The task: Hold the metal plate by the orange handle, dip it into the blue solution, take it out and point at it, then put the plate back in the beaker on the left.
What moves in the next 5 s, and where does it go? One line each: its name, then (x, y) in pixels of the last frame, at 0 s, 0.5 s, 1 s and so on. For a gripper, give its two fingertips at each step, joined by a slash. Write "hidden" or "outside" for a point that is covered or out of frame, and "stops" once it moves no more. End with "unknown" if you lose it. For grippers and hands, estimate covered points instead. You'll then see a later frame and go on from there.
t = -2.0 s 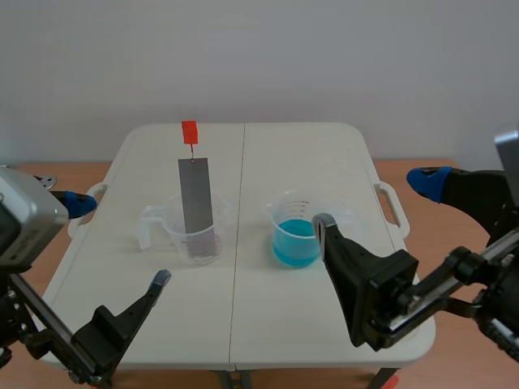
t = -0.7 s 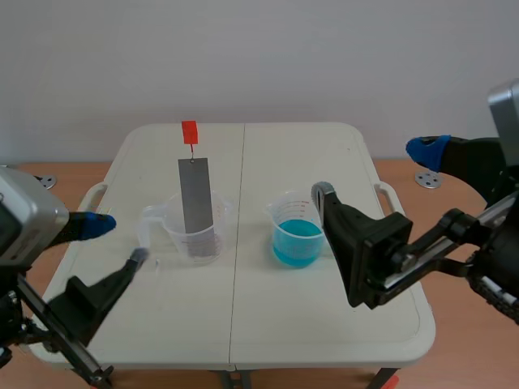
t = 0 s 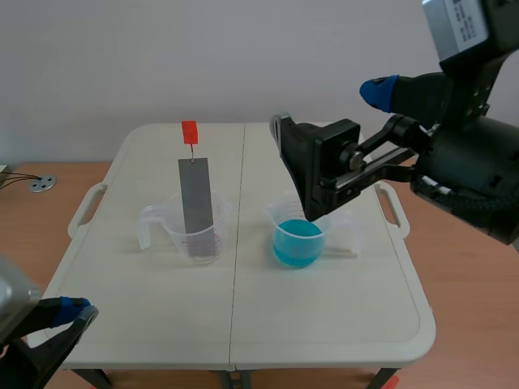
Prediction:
metal plate with orange handle: (196, 197) (196, 197) (196, 197) (196, 197) (196, 197) (196, 197) (196, 197) (196, 197) (192, 197) (183, 198) (186, 198)
robot's left gripper: (90, 316)/(90, 316) outside outside outside outside outside outside outside outside outside outside
robot's right gripper: (289, 124)/(370, 96) (260, 122)/(328, 105) (209, 130)/(272, 117) (183, 123)/(243, 115) (169, 124)/(227, 121) (156, 136)/(213, 134) (167, 133)/(210, 131) (178, 132)/(201, 131) (189, 130)/(190, 130) (173, 131)/(173, 131) (165, 143)/(165, 143)

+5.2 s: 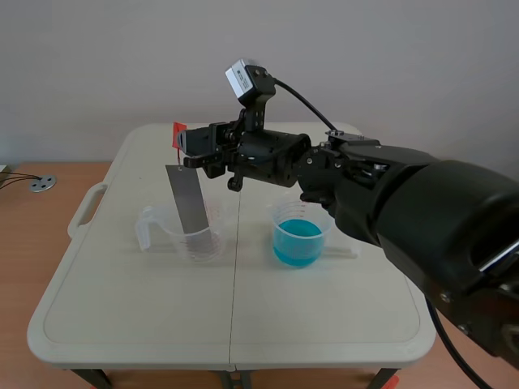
metal plate with orange handle: (189, 198) (187, 161) (187, 127) (195, 95) (234, 82) (283, 96) (301, 103) (301, 103) (300, 102) stops
robot's left gripper: outside outside outside outside (42, 378)/(42, 378) (85, 286)/(85, 286) (170, 210)/(170, 210) (232, 191)/(232, 191) (255, 179)/(255, 179) (262, 175)/(262, 175) (262, 174)/(262, 174)
robot's right gripper: (185, 136)/(185, 135) (178, 97)/(178, 97) (172, 54)/(173, 54) (189, 3)/(190, 3) outside (302, 23)/(302, 22) (319, 20)/(319, 20) (318, 16)/(318, 16) (318, 16)/(318, 16) stops

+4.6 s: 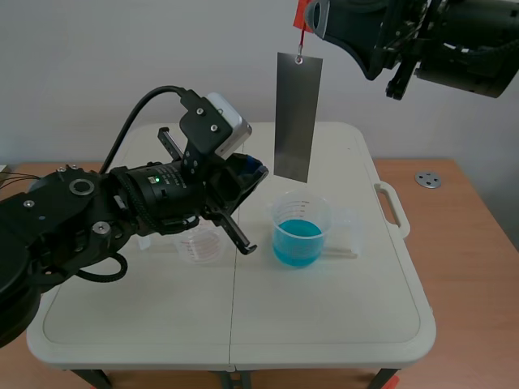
metal plate with orange handle: (298, 100) (298, 100) (298, 101) (298, 118) (299, 134) (307, 143) (311, 157) (306, 179) (301, 198) (300, 211) (299, 213)
robot's left gripper: (262, 175)/(262, 175) (252, 174)/(252, 174) (143, 186)/(143, 186) (26, 272)/(26, 272) outside outside outside stops
robot's right gripper: (318, 12)/(319, 12) (318, 12)/(319, 12) (318, 15)/(318, 15) (316, 39)/(316, 39) (315, 59)/(316, 59) (325, 69)/(325, 69) (327, 97)/(328, 96) (319, 119)/(319, 119) (314, 141)/(314, 141) (309, 169)/(309, 169) (309, 168)/(309, 167)

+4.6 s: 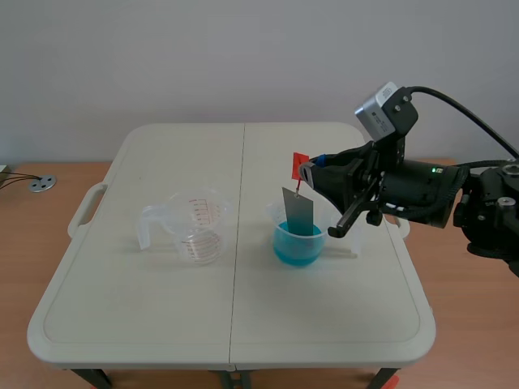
metal plate with orange handle: (299, 213) (299, 213) (299, 213) (299, 210) (299, 205) (299, 200) (302, 173) (306, 140) (303, 114) stops
robot's left gripper: outside outside outside outside outside outside outside outside outside (83, 276)/(83, 276) (185, 201)/(185, 201)
robot's right gripper: (309, 169)/(309, 168) (309, 168)/(309, 167) (309, 168)/(309, 167) (309, 168)/(309, 167) (309, 168)/(309, 168) (310, 154)/(310, 154) (318, 120)/(319, 119) (321, 79)/(321, 79) (321, 41)/(322, 41) (319, 37)/(320, 36) (319, 37)/(319, 37)

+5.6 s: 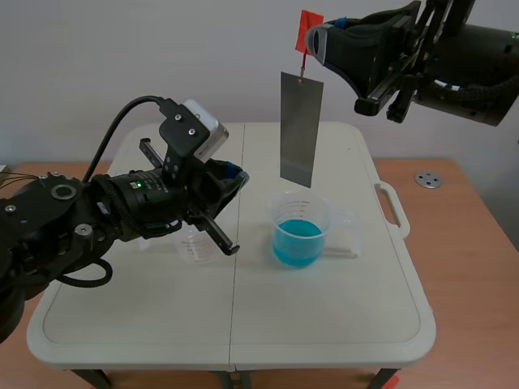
metal plate with orange handle: (301, 113) (301, 113) (301, 113) (301, 113) (300, 111) (296, 101) (287, 83) (260, 66) (221, 62) (183, 66) (157, 77)
robot's left gripper: (243, 181)/(243, 181) (249, 173)/(249, 173) (248, 181)/(248, 181) (234, 182)/(234, 182) (134, 220)/(134, 220) (11, 347)/(11, 347) outside outside outside outside outside
robot's right gripper: (319, 37)/(319, 37) (319, 38)/(319, 37) (319, 38)/(319, 37) (319, 38)/(319, 37) (319, 35)/(320, 34) (320, 28)/(320, 28) outside outside outside outside outside

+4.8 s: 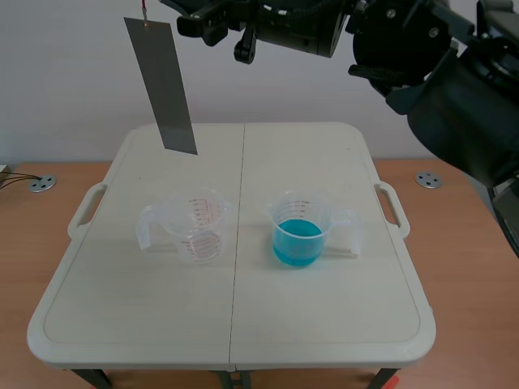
metal plate with orange handle: (161, 68) (151, 90) (149, 103) (150, 108) (155, 116) (173, 139) (192, 162) (185, 174) (180, 188) (178, 209) (181, 208)
robot's right gripper: outside (142, 0)/(142, 0) (139, 17)/(140, 17) (140, 25)/(141, 25) (142, 38)/(142, 38) (167, 80)/(168, 80) (189, 101)/(189, 101) (188, 111)/(189, 111) (179, 132)/(179, 132) (170, 158)/(171, 158) (174, 158)/(190, 154)

